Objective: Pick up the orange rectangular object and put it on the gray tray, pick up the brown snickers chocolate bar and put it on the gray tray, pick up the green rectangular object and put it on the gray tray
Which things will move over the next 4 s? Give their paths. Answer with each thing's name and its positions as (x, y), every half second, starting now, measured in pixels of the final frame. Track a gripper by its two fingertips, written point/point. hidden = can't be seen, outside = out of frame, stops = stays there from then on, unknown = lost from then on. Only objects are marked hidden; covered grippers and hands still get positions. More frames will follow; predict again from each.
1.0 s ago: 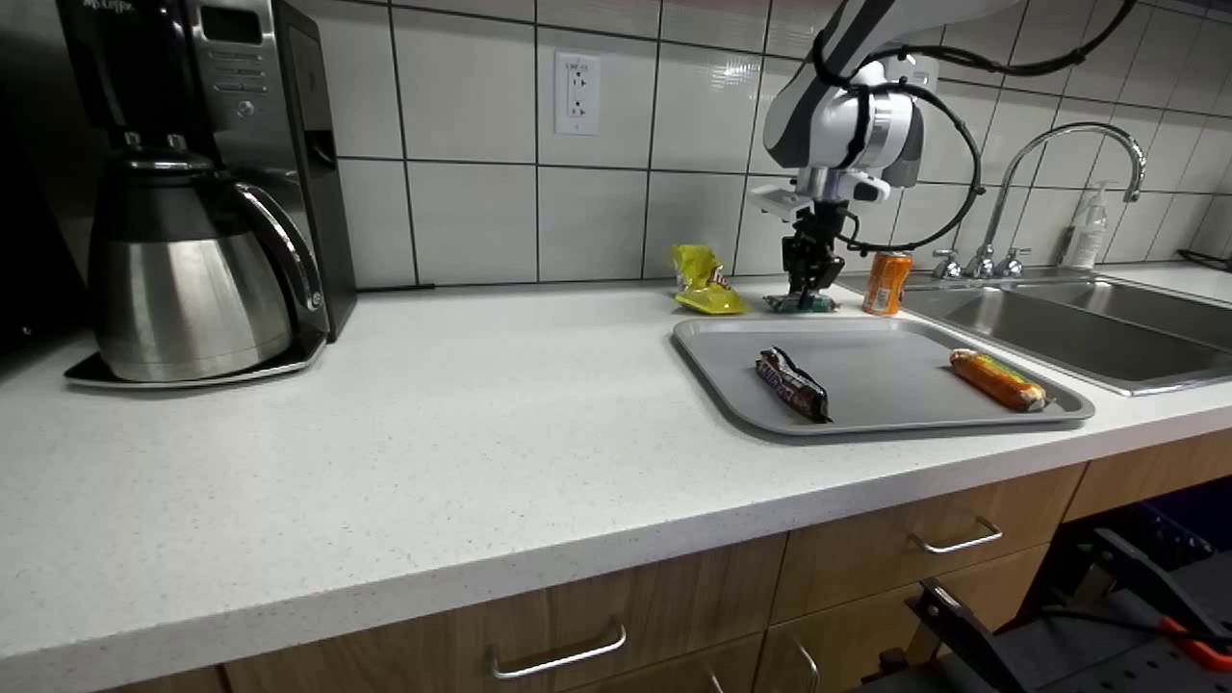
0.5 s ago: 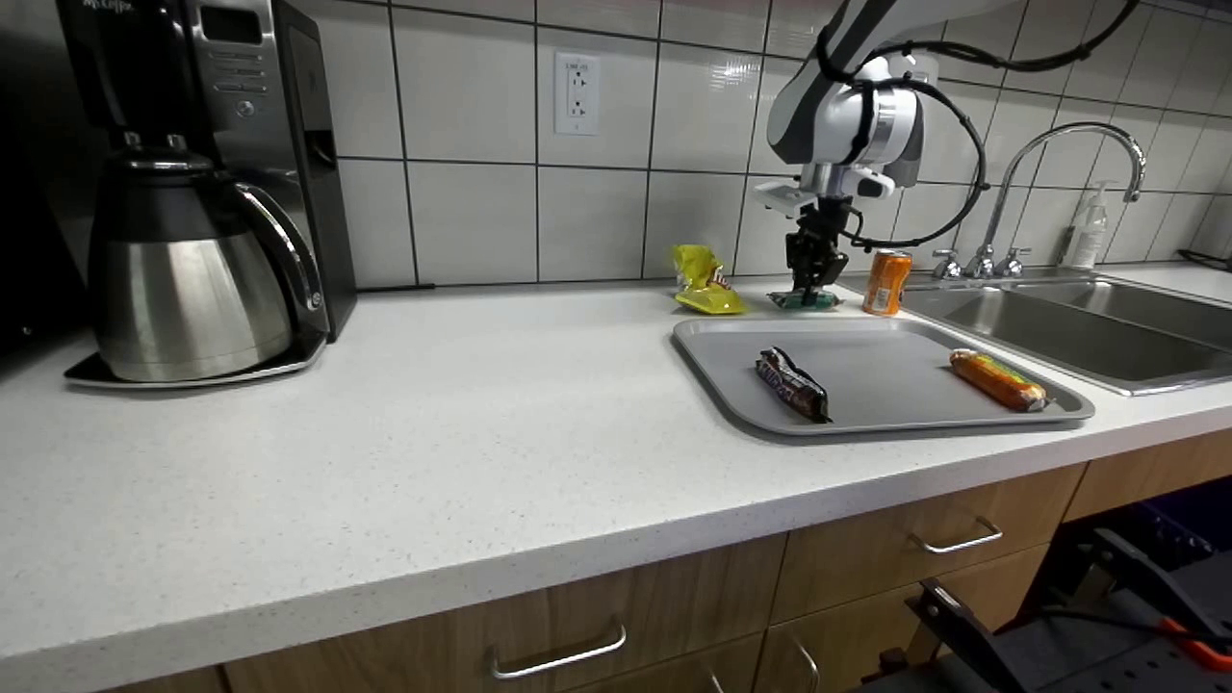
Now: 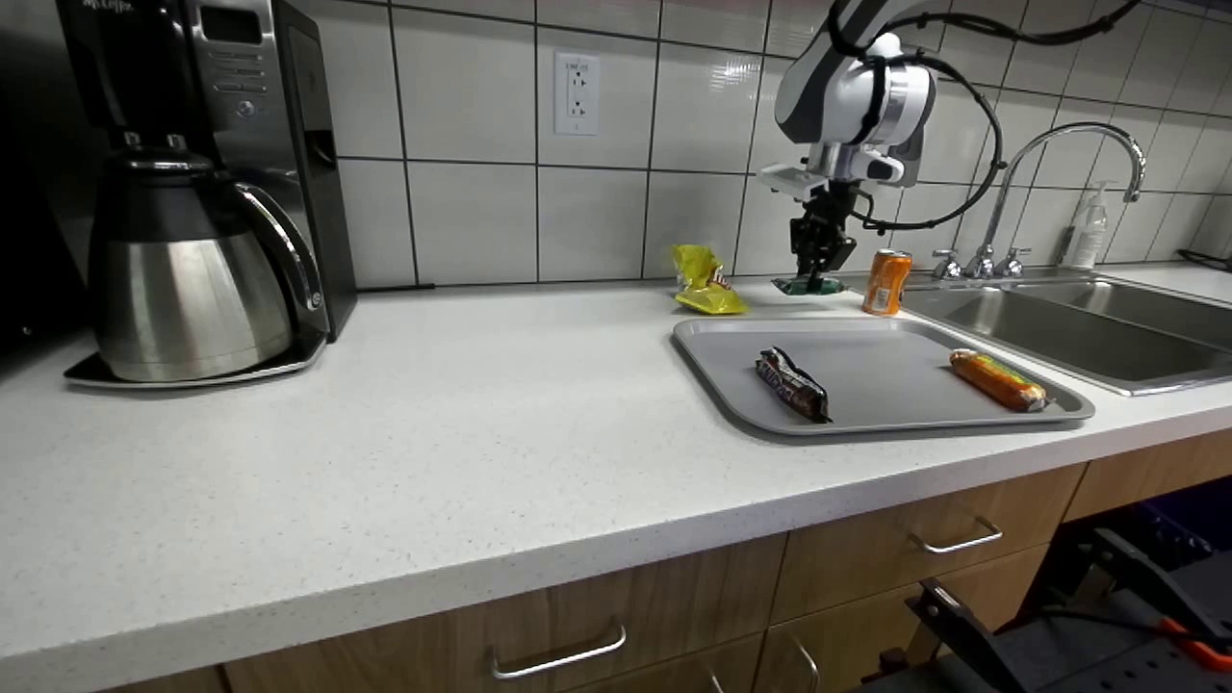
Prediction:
green snack bar: (810, 285) (820, 287) (830, 290) (837, 303) (843, 324) (847, 337) (850, 347) stops
gripper: (814, 291)/(803, 284) (826, 290)/(811, 284) (841, 293)/(824, 287) (849, 308)/(829, 302) (852, 332)/(831, 326) (869, 333)/(830, 322) (887, 316)/(819, 301) (902, 298)/(828, 287) (915, 286)/(840, 276)

